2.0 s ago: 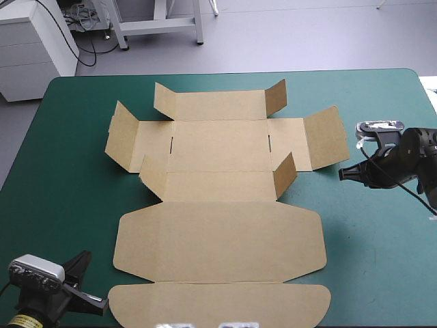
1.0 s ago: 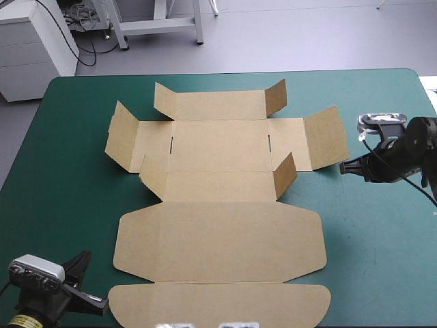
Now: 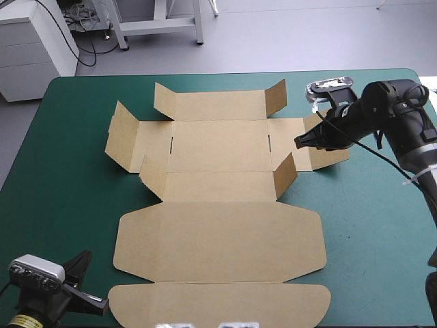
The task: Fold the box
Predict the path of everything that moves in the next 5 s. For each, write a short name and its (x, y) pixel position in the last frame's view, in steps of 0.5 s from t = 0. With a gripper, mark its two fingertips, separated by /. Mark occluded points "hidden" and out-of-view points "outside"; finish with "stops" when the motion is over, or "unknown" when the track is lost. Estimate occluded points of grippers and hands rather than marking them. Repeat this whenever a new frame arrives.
brown cardboard box: (221, 204) (221, 204) (221, 204) (221, 204) (221, 204) (236, 199) (250, 214) (245, 215) (240, 215) (236, 216) (236, 216)
right gripper: (314, 144)/(320, 146) (301, 155)/(313, 154) (290, 165)/(306, 163) (282, 174)/(297, 172) (279, 182)/(283, 180) (282, 162)/(287, 161) (284, 163)/(286, 159) (269, 160)/(270, 156) (253, 158)/(253, 154) (239, 156)/(240, 152) (276, 178)/(290, 169)

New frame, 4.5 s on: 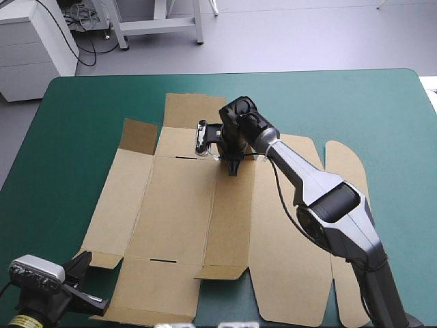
left gripper: (86, 251)/(91, 253) (87, 251)/(92, 253) (89, 251)/(94, 253) (90, 251)/(95, 254) (90, 251)/(98, 254) (84, 246)/(106, 253) (80, 234)/(107, 242) (97, 215)/(87, 246) (102, 212)/(85, 241) (104, 214)/(90, 232) (106, 216)/(94, 224)
right gripper: (238, 155)/(238, 151) (274, 177)/(287, 168) (311, 198)/(337, 185) (347, 220)/(386, 203) (358, 262)/(367, 256) (359, 264)/(363, 261) (357, 264)/(362, 261) (355, 267)/(360, 263) stops

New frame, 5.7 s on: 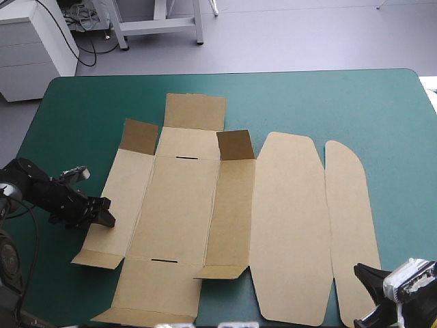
brown cardboard box: (237, 216) (246, 215) (255, 213) (264, 212) (265, 212) (266, 212) (256, 211) (243, 209) (231, 208) (241, 213) (242, 224)
left gripper: (114, 223)/(111, 226) (125, 222)/(122, 225) (137, 221)/(134, 223) (148, 219)/(145, 222) (151, 221)/(148, 224) (154, 223)/(151, 226) (157, 199)/(154, 202) (160, 169)/(158, 172) (163, 140)/(161, 142) (179, 134)/(178, 136) (187, 139)/(187, 142)

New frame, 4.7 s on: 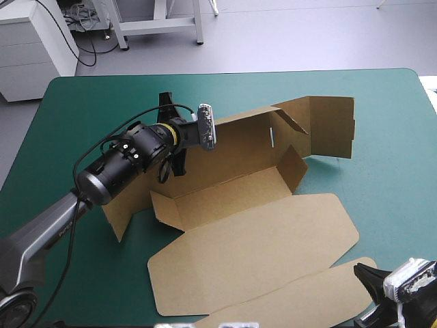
brown cardboard box: (246, 215) (240, 228) (240, 234) (242, 235) (237, 233) (231, 232) (232, 232) (232, 232) (232, 233) (230, 234) (227, 235)
left gripper: (184, 133)/(184, 136) (188, 141)/(188, 144) (194, 146)/(194, 150) (196, 147)/(196, 151) (191, 147)/(191, 151) (187, 149)/(187, 153) (189, 150)/(189, 154) (190, 150)/(190, 154) stops
right gripper: (354, 267)/(359, 264) (359, 263)/(364, 260) (357, 264)/(374, 254) (357, 258)/(384, 248) (346, 217)/(369, 201) (329, 159)/(343, 137) (316, 126)/(327, 117) (306, 110)/(316, 112) (302, 134)/(313, 133) (298, 158)/(309, 158) (294, 183)/(304, 183)

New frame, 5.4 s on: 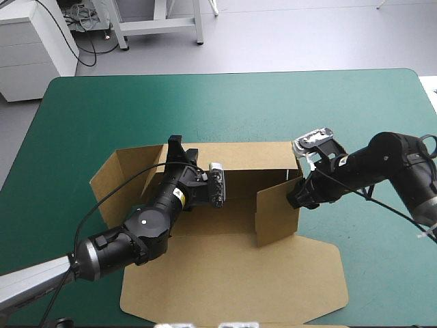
brown cardboard box: (225, 236) (226, 235) (229, 232) (231, 230) (230, 228) (227, 223) (231, 220) (253, 218) (266, 216) (264, 212) (263, 210)
left gripper: (194, 150)/(194, 154) (195, 150)/(195, 154) (195, 149)/(195, 153) (197, 149)/(194, 160) (204, 150)/(195, 175) (200, 150)/(191, 170) (192, 153)/(184, 168) (173, 162)/(164, 173) (149, 186)/(143, 193) (119, 229)/(120, 234) (103, 253)/(107, 256)
right gripper: (291, 202)/(300, 202) (284, 201)/(300, 203) (280, 196)/(297, 198) (281, 189)/(292, 190) (283, 184)/(288, 184) (280, 178)/(285, 178) (281, 169)/(286, 169) (294, 156)/(300, 155) (300, 146)/(306, 145) (297, 141)/(303, 140) (293, 149)/(305, 145)

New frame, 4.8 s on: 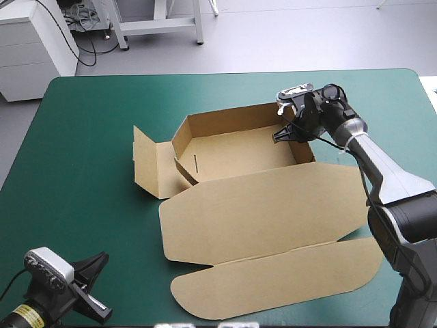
brown cardboard box: (264, 210) (263, 209) (262, 207) (261, 207) (260, 196) (262, 173) (271, 157) (271, 156) (272, 159) (273, 163) (273, 168)
left gripper: (103, 252)/(108, 256) (102, 254)/(107, 256) (102, 254)/(107, 256) (102, 254)/(107, 256) (102, 254)/(107, 256) (101, 251)/(112, 258) (97, 245)/(122, 262) (68, 216)/(100, 227) (55, 178)/(91, 182) (72, 166)/(98, 174) (90, 154)/(106, 165)
right gripper: (295, 139)/(301, 137) (294, 143)/(309, 138) (296, 124)/(313, 120) (294, 136)/(307, 133) (300, 137)/(305, 135) (314, 115)/(320, 114) (334, 98)/(340, 97) (335, 98)/(341, 96) (335, 100)/(340, 99) (334, 104)/(339, 102) (333, 107)/(339, 105)

